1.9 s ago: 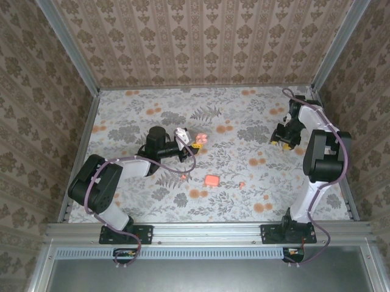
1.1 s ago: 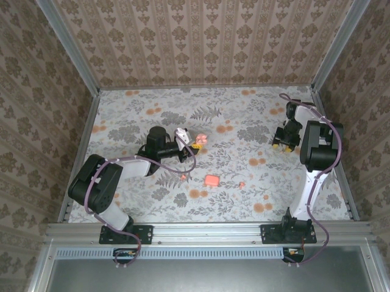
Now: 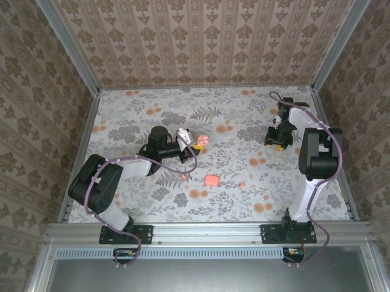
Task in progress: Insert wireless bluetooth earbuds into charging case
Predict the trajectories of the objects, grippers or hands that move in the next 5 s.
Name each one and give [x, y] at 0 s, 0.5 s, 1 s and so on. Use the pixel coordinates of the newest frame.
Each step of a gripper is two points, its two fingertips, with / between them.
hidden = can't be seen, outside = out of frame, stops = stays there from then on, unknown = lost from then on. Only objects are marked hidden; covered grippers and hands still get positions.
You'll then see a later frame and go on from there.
round pink charging case: [202, 141] [202, 141] [202, 141] [202, 141] [202, 141] [202, 141] [203, 140] [204, 138] [202, 135] [201, 131] [199, 128]
robot's left gripper: [203, 143]/[204, 146] [203, 143]/[204, 146] [203, 143]/[204, 146] [203, 143]/[204, 146] [203, 143]/[204, 146] [203, 143]/[204, 146] [205, 143]/[206, 145] [206, 142]/[207, 145] [203, 137]/[205, 139] [203, 133]/[205, 136] [202, 131]/[204, 134]
robot's right gripper: [269, 146]/[276, 148] [279, 144]/[286, 149] [278, 147]/[285, 151] [277, 150]/[283, 154] [278, 151]/[282, 154] [273, 151]/[277, 153] [261, 144]/[265, 146] [232, 132]/[236, 133] [214, 120]/[217, 120] [206, 123]/[209, 123] [204, 124]/[207, 124]

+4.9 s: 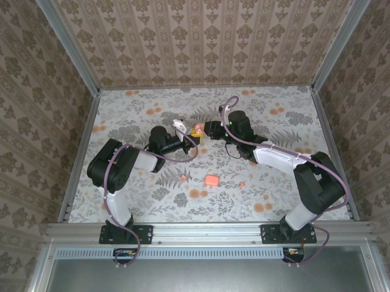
robot's right gripper: [204, 124]/[207, 124] [202, 127]/[205, 127] [203, 126]/[206, 126] [202, 124]/[205, 124] [200, 124]/[203, 124] [199, 124]/[203, 124] [201, 122]/[205, 121] [202, 123]/[205, 122] [214, 124]/[217, 125] [234, 147]/[238, 148] [244, 166]/[249, 167]

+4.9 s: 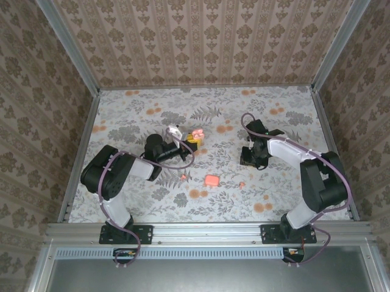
round pink charging case: [197, 134] [198, 135] [199, 135] [199, 136] [199, 136] [199, 136] [205, 141] [212, 146] stops
pale pink earbud: [199, 135] [200, 136] [200, 137] [200, 137] [200, 137] [200, 137] [207, 142] [214, 147] stops
pale pink earbud: [249, 171] [249, 171] [249, 171] [249, 171] [249, 171] [249, 171] [244, 164] hidden hidden hidden hidden
robot's left gripper: [200, 138]/[201, 140] [200, 137]/[201, 140] [200, 138]/[202, 140] [201, 139]/[202, 142] [201, 139]/[202, 142] [201, 139]/[202, 142] [206, 143]/[207, 145] [214, 149]/[215, 151] stops
robot's right gripper: [243, 163]/[248, 164] [244, 165]/[252, 167] [249, 159]/[257, 162] [246, 165]/[253, 168] [245, 167]/[251, 170] [247, 168]/[250, 170] [243, 162]/[246, 164] [231, 148]/[235, 150] [222, 144]/[225, 145] [221, 142]/[224, 143] [219, 142]/[222, 143]

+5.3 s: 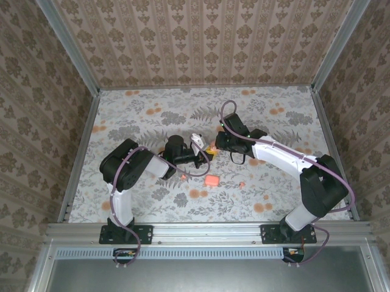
round pink charging case: [214, 146] [214, 145] [214, 144] [213, 143] [213, 141] [214, 140] [215, 139] stops
robot's left gripper: [217, 150]/[218, 152] [217, 149]/[218, 152] [216, 147]/[217, 150] [215, 146]/[217, 148] [216, 144]/[217, 147] [215, 143]/[217, 146] stops
robot's right gripper: [218, 141]/[222, 142] [219, 141]/[222, 141] [218, 142]/[221, 142] [215, 141]/[221, 142] [213, 137]/[220, 139] [218, 133]/[225, 134] [232, 130]/[236, 132] [226, 133]/[229, 134] [220, 136]/[222, 137] [220, 135]/[223, 137] [228, 129]/[233, 129]

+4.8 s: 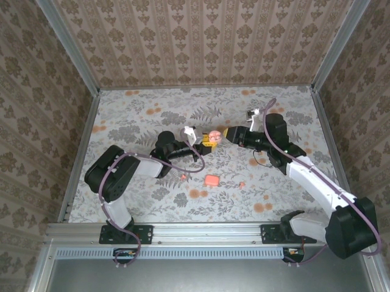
round pink charging case: [214, 136] [217, 139] [218, 141] [220, 144] [220, 147] [220, 147] [220, 147] [220, 147] [229, 147] [242, 146] [250, 146]
pale pink earbud: [217, 138] [219, 140] [220, 143] [223, 146] hidden hidden hidden hidden hidden hidden hidden
pale pink earbud: [213, 138] [214, 140] [216, 143] [218, 146] hidden hidden hidden hidden hidden hidden hidden
robot's left gripper: [216, 140]/[217, 143] [218, 142]/[219, 145] [219, 145]/[220, 148] [221, 149]/[222, 152] [221, 150]/[221, 153] [221, 149]/[221, 152] [221, 148]/[221, 152] [221, 148]/[221, 152] [218, 142]/[221, 158] [204, 136]/[212, 151] [196, 133]/[204, 146]
robot's right gripper: [224, 132]/[228, 133] [228, 131]/[236, 126] [226, 151]/[233, 134] [222, 154]/[224, 138] [222, 154]/[222, 141] [228, 157]/[229, 142] [225, 151]/[225, 141] [224, 149]/[224, 145] [233, 146]/[233, 143] [248, 148]/[249, 146] [254, 148]/[255, 147]

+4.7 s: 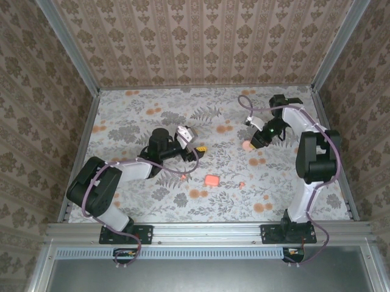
round pink charging case: [247, 145] [252, 146] [257, 147] hidden hidden hidden hidden hidden hidden hidden hidden
rectangular coral charging case: [212, 180] [212, 180] [212, 180] [212, 180] [212, 180] [212, 180] hidden hidden hidden [208, 158] [209, 156]
robot's left gripper: [199, 133]/[207, 147] [195, 130]/[203, 143] [198, 129]/[206, 140] [204, 135]/[213, 146] [210, 154]/[224, 160] [207, 179]/[222, 183] [207, 180]/[220, 183] [202, 180]/[212, 184] [206, 170]/[214, 176] [208, 158]/[212, 166] [210, 152]/[213, 162]
robot's right gripper: [251, 146]/[252, 144] [257, 148]/[258, 147] [261, 148]/[263, 146] [259, 139]/[265, 135] [251, 136]/[262, 135] [254, 143]/[266, 145] [256, 146]/[267, 149] [254, 150]/[264, 154] [243, 155]/[251, 160] [229, 155]/[235, 158] [219, 153]/[224, 155]

